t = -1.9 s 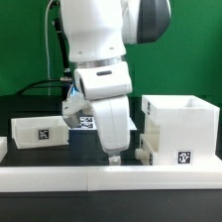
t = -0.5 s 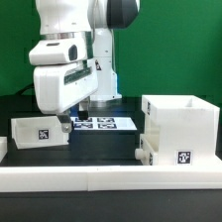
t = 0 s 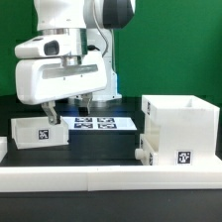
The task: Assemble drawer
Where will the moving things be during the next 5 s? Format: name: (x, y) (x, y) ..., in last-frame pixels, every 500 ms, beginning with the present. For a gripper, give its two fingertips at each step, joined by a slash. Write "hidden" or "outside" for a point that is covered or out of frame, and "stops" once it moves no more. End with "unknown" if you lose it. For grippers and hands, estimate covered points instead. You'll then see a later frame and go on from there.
white drawer with knob: (41, 132) (41, 132) (41, 132) (41, 132) (41, 132) (51, 129) (61, 125) (73, 121) (82, 118) (90, 120) (101, 121)
gripper: (58, 125)/(81, 117) (46, 118)/(75, 113) (43, 119)/(72, 113) (44, 129)/(71, 124) (47, 136)/(70, 132) (57, 134)/(61, 133) (66, 133)/(68, 133) (88, 122)/(89, 121) (94, 118)/(95, 117) stops

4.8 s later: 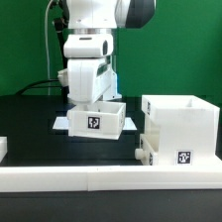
white drawer with knob: (97, 119) (105, 124) (112, 128) (118, 130) (126, 132) (128, 132) (130, 132) (132, 132) (135, 132) stops
gripper: (95, 119)/(96, 118) (96, 121)/(96, 120) (101, 126)/(101, 125) (106, 129)/(106, 128) (115, 130)/(115, 129) (115, 130)/(115, 129) (116, 130)/(115, 129) (120, 130)/(120, 129) (121, 130)/(120, 129) (122, 130)/(122, 129) (124, 128)/(122, 123)

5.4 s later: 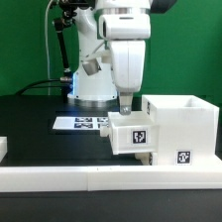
white drawer with knob: (135, 133) (135, 133) (135, 133) (135, 133) (135, 132) (138, 132) (146, 131) (156, 130) (165, 130) (170, 130) (170, 130)
gripper: (126, 114)/(122, 107) (100, 104)/(100, 97) (88, 112)/(89, 104) (77, 131)/(78, 120) (100, 138)/(99, 126) (102, 140)/(102, 127) (121, 140)/(115, 127) (127, 140)/(120, 128) (138, 140)/(131, 127) (138, 141)/(131, 128) (115, 141)/(110, 127)

